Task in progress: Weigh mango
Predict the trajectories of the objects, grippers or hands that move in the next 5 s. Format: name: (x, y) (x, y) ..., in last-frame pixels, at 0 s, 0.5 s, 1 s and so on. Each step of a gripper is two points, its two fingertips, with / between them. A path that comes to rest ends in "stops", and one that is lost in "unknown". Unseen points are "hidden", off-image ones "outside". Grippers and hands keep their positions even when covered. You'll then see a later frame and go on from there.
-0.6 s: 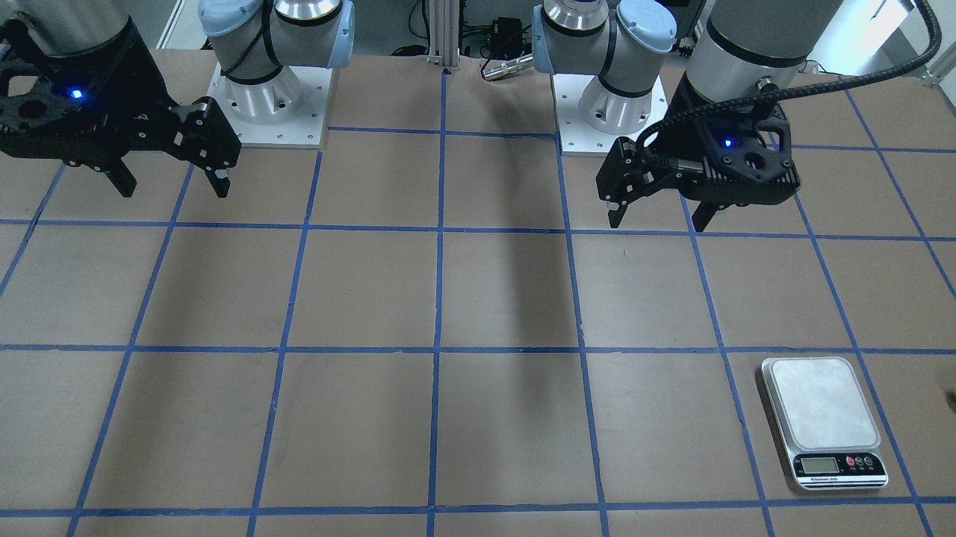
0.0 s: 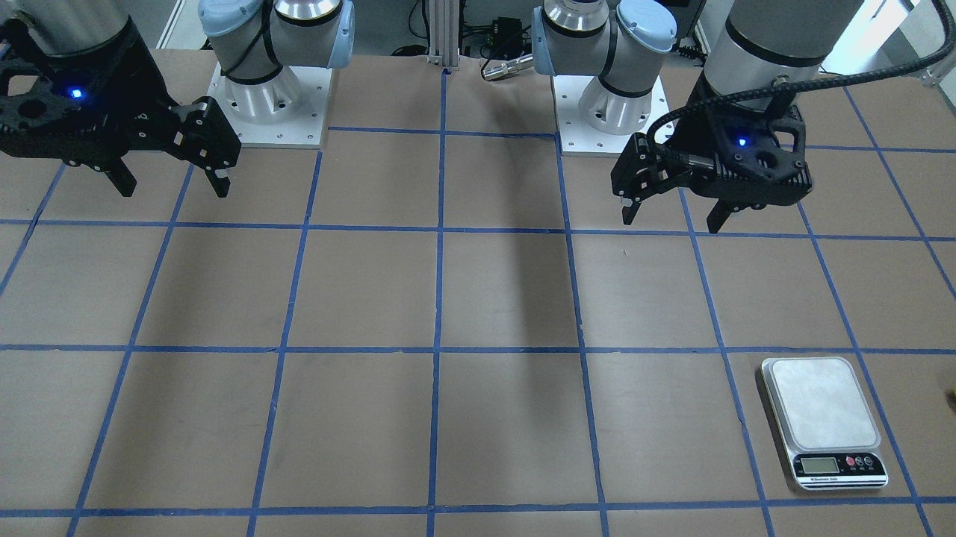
robot's left gripper: (708, 227)/(631, 219) (767, 222)/(690, 203) (878, 208)/(804, 178) outside/(896, 172) outside/(951, 210) outside outside outside outside outside outside

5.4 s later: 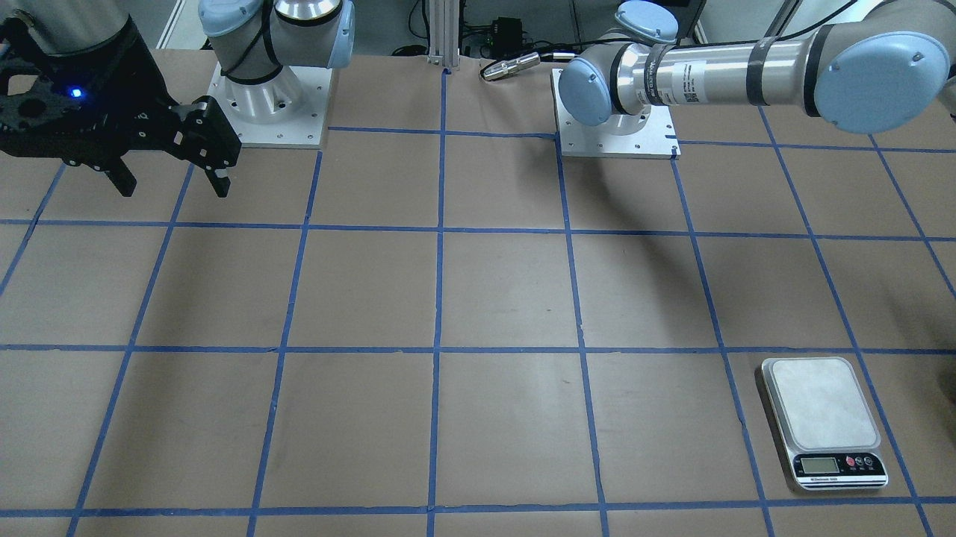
red-yellow mango: hidden hidden hidden (940, 388) (904, 395) (866, 402) (847, 404) stops
robot's left gripper: outside outside outside (935, 414)/(919, 379) (872, 427)/(855, 392) (847, 429)/(831, 395) (843, 432)/(825, 393) (869, 428)/(839, 373) (905, 366)/(862, 309) (914, 260)/(860, 206) (872, 213)/(807, 169)

